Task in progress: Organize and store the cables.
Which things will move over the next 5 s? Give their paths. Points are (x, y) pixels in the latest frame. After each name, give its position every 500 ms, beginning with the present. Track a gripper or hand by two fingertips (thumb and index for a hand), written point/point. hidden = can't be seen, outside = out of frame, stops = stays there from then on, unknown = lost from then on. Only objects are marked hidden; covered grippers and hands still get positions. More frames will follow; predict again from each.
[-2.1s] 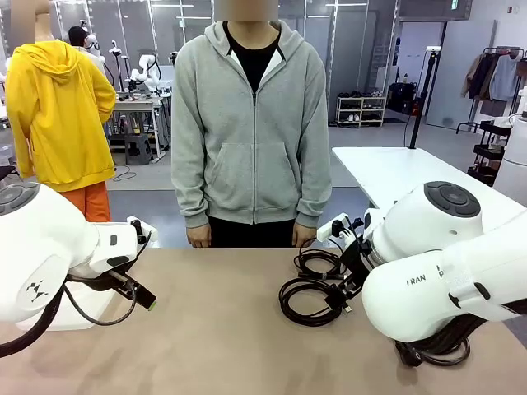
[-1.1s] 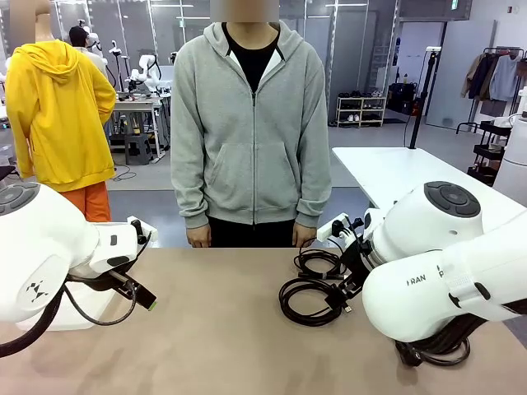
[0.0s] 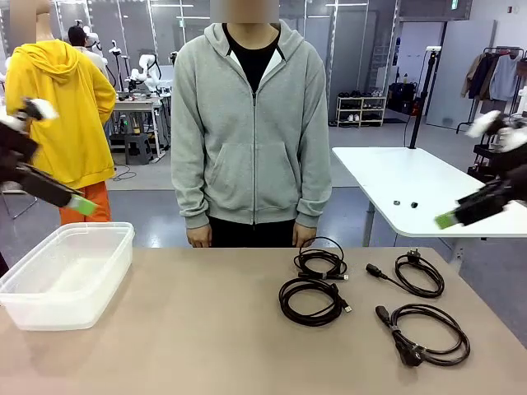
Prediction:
black coiled power cable: (411, 274) (411, 274) (411, 274) (411, 274) (411, 274) (402, 258) (387, 232) (348, 195) (335, 163) (365, 153) (380, 139)
hand on the left: (209, 244)/(205, 250) (215, 245)/(211, 251) (224, 245)/(220, 252) (240, 245)/(236, 252) (241, 236)/(237, 243) (238, 234)/(234, 241) (238, 241)/(234, 247) (275, 223)/(273, 231) (332, 176)/(333, 185) (366, 154)/(368, 162) (407, 179)/(404, 186)
hand on the right: (294, 244)/(299, 249) (299, 242)/(303, 248) (305, 241)/(308, 246) (322, 237)/(325, 244) (391, 250)/(404, 256) (417, 242)/(434, 246) (394, 214)/(406, 217) (348, 180)/(358, 183) (331, 154)/(342, 158) (361, 145)/(371, 150) (385, 134)/(393, 141)
robot's left gripper: (89, 211)/(77, 199) outside outside outside stops
robot's right gripper: (460, 206)/(441, 222) outside outside outside outside outside outside outside outside outside (465, 285)/(439, 291)

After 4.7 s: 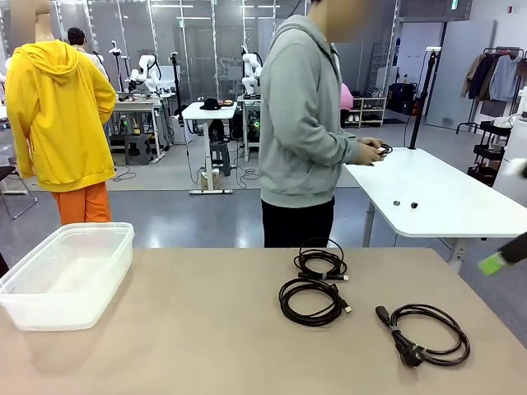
black coiled power cable: (425, 335) (425, 335) (425, 335) (425, 335) (425, 335) (425, 335) (426, 335) (429, 335) (435, 329) (436, 310) (411, 290)
black coiled power cable: (378, 151) (379, 140) (381, 142) (381, 140) (365, 141) (342, 146) (332, 150) (341, 146) (355, 141) (360, 140) (360, 141)
hand on the left: (381, 151)/(383, 159) (410, 190)/(410, 195) (408, 182)/(411, 186) (389, 139)/(391, 147) (363, 128)/(365, 135) (337, 131)/(339, 136) (327, 136)/(329, 139) (333, 141)/(338, 145) (346, 145)/(351, 150) (353, 142)/(359, 148) (353, 143)/(358, 150)
hand on the right: (375, 144)/(383, 149) (384, 136)/(389, 143) (384, 137)/(388, 145) (383, 132)/(390, 141) (367, 132)/(374, 145) (343, 136)/(353, 152) (333, 140)/(343, 156) (340, 140)/(352, 151) (352, 137)/(365, 143) (357, 137)/(370, 143) (358, 139)/(371, 144)
robot's right gripper: (502, 263)/(480, 271) (449, 294)/(419, 300) (426, 315)/(393, 319) (422, 322)/(386, 327) (419, 333)/(382, 338) (418, 336)/(381, 340) (397, 338)/(397, 338) (403, 337)/(395, 337) (403, 335)/(399, 336) (409, 305)/(402, 307) (387, 286)/(379, 287)

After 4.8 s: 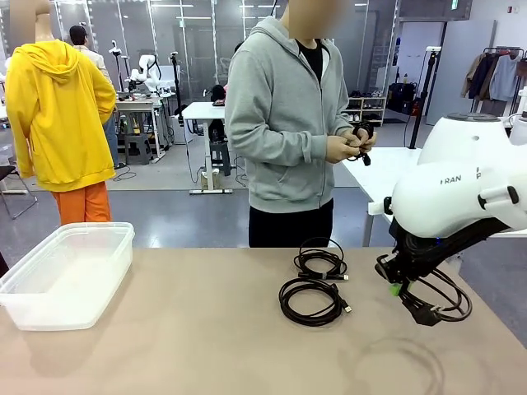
black coiled power cable: (431, 294) (381, 284) (339, 278) (319, 281) (319, 279) (300, 282) (265, 298) (230, 314) (223, 322) stops
hand on the left: (353, 144)/(359, 151) (352, 141)/(357, 148) (351, 140)/(356, 146) outside outside outside outside (345, 128)/(351, 133) outside outside outside
robot's right gripper: (401, 292)/(393, 293) (352, 276)/(345, 277) (304, 273)/(296, 273) (289, 277)/(281, 278) (291, 275)/(283, 275) (257, 275)/(249, 276) (210, 297)/(202, 299) (196, 316)/(188, 318) (205, 314)/(177, 321) (213, 293)/(179, 301) (244, 262)/(206, 268)

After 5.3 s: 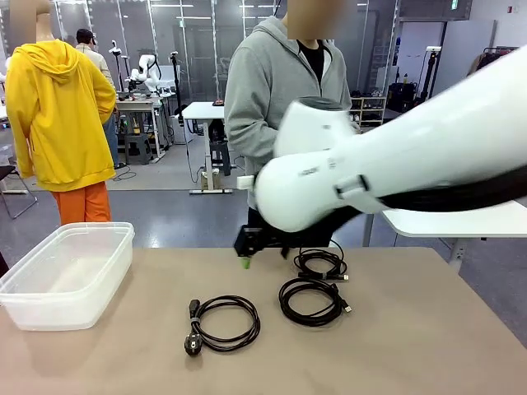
hand on the left: outside (347, 132)/(353, 137) (354, 130)/(361, 133) (360, 129)/(366, 130) (358, 125)/(365, 128) (356, 125)/(362, 130) (355, 127)/(359, 134) (356, 128)/(360, 136) (357, 129)/(361, 137) (356, 128)/(360, 137) (352, 128)/(357, 138)
robot's left gripper: outside outside outside outside outside outside outside outside (89, 264)/(73, 250) (155, 295)/(128, 281) (152, 293)/(125, 279)
robot's right gripper: (283, 258)/(246, 265) (309, 261)/(273, 268) (309, 262)/(273, 268) (368, 236)/(339, 244) (497, 227)/(480, 232) outside outside stops

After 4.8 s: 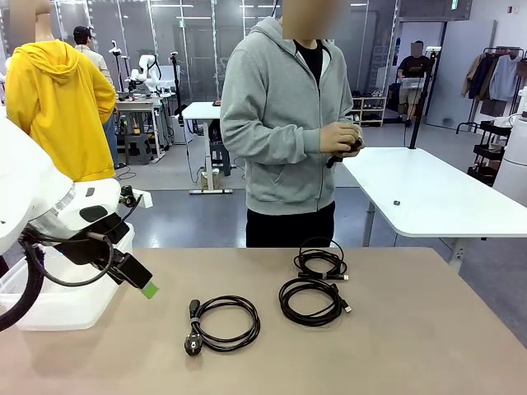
black coiled power cable: (222, 325) (222, 325) (222, 325) (222, 325) (222, 325) (222, 325) (222, 325) (221, 326) (216, 326) (215, 318) (216, 297)
black coiled power cable: (345, 148) (340, 151) (328, 155) (315, 160) (304, 176) (309, 194) (376, 237) (416, 301) (424, 323) stops
small dark cable tie: hidden hidden hidden hidden hidden hidden (388, 250) (435, 320) (442, 347) stops
hand on the left: (354, 127)/(358, 137) (350, 130)/(355, 139) (333, 141)/(339, 151) (315, 152)/(324, 162) (305, 178)/(308, 188) (306, 201)/(310, 214) (274, 227)/(272, 234) (244, 224)/(240, 231) (262, 231)/(259, 237) (266, 241)/(263, 247) (265, 248)/(260, 254)
hand on the right: (356, 135)/(355, 150) (351, 138)/(350, 152) (333, 146)/(334, 160) (315, 154)/(318, 167) (307, 173)/(310, 182) (317, 188)/(316, 197) (380, 227)/(389, 234) (420, 289)/(435, 294) (419, 298)/(449, 311) (428, 260)/(441, 272) (358, 229)/(360, 236)
robot's left gripper: (152, 293)/(126, 280) (163, 298)/(132, 287) (186, 316)/(149, 312) (198, 324)/(160, 321) (205, 321)/(167, 320) (211, 319)/(173, 321) (210, 324)/(175, 327) (205, 328)/(182, 330) (198, 328)/(191, 329) (197, 318)/(189, 318) (197, 287)/(189, 287)

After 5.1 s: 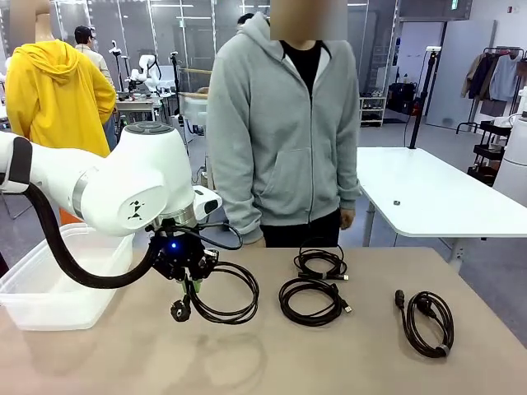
black coiled power cable: (217, 293) (211, 287) (176, 264) (99, 234) (54, 242) (56, 262) (58, 263) (63, 275) (70, 287) stops
black coiled USB cable: (313, 302) (313, 302) (313, 302) (313, 302) (313, 302) (313, 302) (313, 302) (281, 302) (235, 259) (282, 177) (313, 146)
hand on the left: (264, 249)/(259, 256) (262, 249)/(257, 256) (259, 248)/(255, 254) (259, 242)/(255, 248) (260, 239)/(257, 248) (269, 256)/(266, 266) (303, 285)/(298, 296) (288, 286)/(282, 293) (256, 243)/(246, 244) (280, 158)/(276, 170) (302, 129)/(301, 141)
hand on the right: (343, 223)/(343, 229) (341, 222)/(342, 229) (343, 228)/(344, 235) (354, 240)/(355, 247) (361, 244)/(364, 251) (349, 238)/(352, 244) (319, 227)/(321, 234) (311, 225)/(314, 232) (327, 235)/(329, 242) (328, 187)/(329, 197) (337, 142)/(341, 151)
robot's left gripper: (197, 288)/(189, 288) (195, 287)/(187, 287) (160, 249)/(153, 249) (63, 224)/(55, 225) (29, 245)/(21, 247) (39, 265)/(31, 266) (38, 264)/(30, 266) (51, 278)/(38, 281) (65, 273)/(29, 281) (62, 267)/(26, 275) (62, 269)/(27, 277)

